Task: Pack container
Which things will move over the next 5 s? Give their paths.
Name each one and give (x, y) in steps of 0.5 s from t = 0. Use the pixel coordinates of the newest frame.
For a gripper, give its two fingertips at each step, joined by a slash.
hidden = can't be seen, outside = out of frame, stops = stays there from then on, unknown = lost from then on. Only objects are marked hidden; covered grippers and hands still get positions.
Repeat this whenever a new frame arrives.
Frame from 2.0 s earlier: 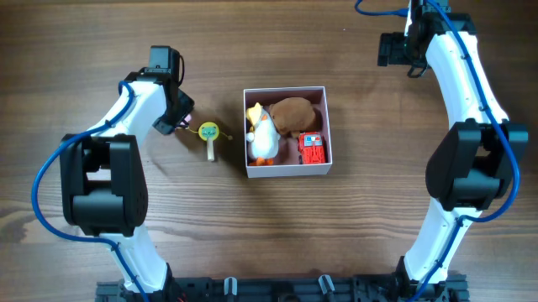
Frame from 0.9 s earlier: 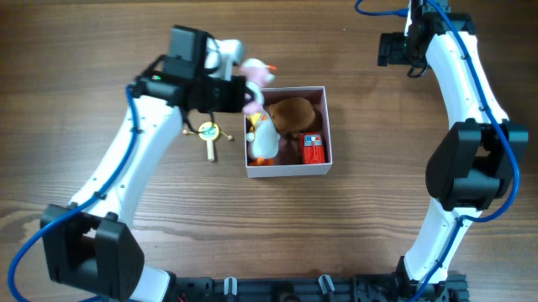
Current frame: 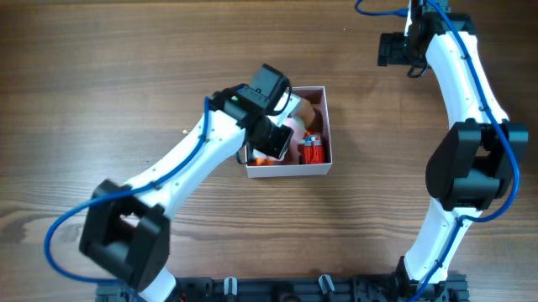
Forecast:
pink plush toy: (288, 138) (285, 146) stops
yellow rattle drum with wooden handle: (209, 138) (209, 138) (209, 138) (209, 138) (209, 138) (209, 140) (209, 143) (225, 84) (277, 99) (289, 114) (288, 123)
robot's left gripper: (279, 148)/(280, 148) (268, 145)/(291, 159) (262, 115)/(283, 124) (199, 134)/(224, 131) (204, 153)/(225, 149) (206, 153)/(223, 150) (213, 152)/(215, 152) (221, 93)/(223, 93) (282, 116)/(283, 117) (282, 125)/(283, 126) (282, 133)/(284, 135)

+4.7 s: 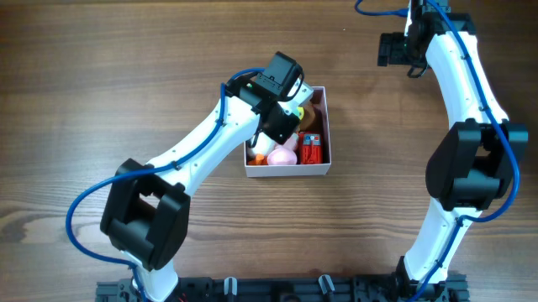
yellow rattle drum with wooden handle: (289, 117) (287, 126) (286, 133) stops
robot's left gripper: (282, 128)/(284, 130) (281, 139)/(283, 141) (272, 132)/(293, 151) (261, 86)/(289, 106) (142, 62)/(182, 54) (126, 65)/(167, 53) stops
robot's right gripper: (385, 58)/(427, 60) (385, 58)/(427, 60) (385, 58)/(427, 60) (385, 58)/(427, 60) (385, 58)/(427, 60) (385, 58)/(427, 60) (385, 58)/(427, 60) (385, 58)/(427, 60) (385, 58)/(427, 60) (384, 33)/(426, 37) outside/(536, 2)

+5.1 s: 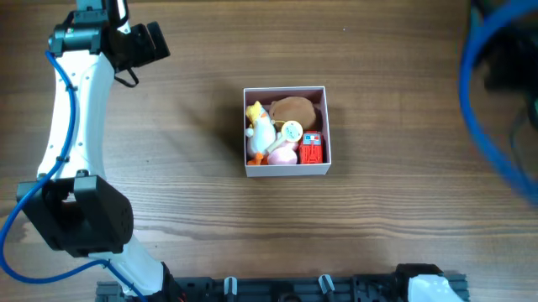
robot's right gripper: (479, 23)/outside (440, 124)/(501, 128) (403, 141)/(450, 145) (399, 152)/(445, 155) (394, 150)/(438, 152) (387, 155)/(433, 155) stops

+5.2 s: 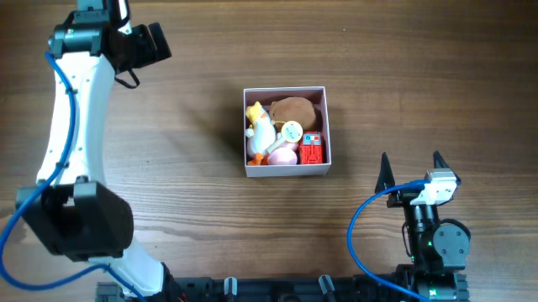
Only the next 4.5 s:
robot's left gripper: (128, 65)/(169, 53) (85, 50)/(138, 35) (68, 100)/(127, 85) (106, 131)/(156, 125) (126, 150)/(173, 150) (137, 157)/(180, 156) (138, 162)/(180, 159) stops

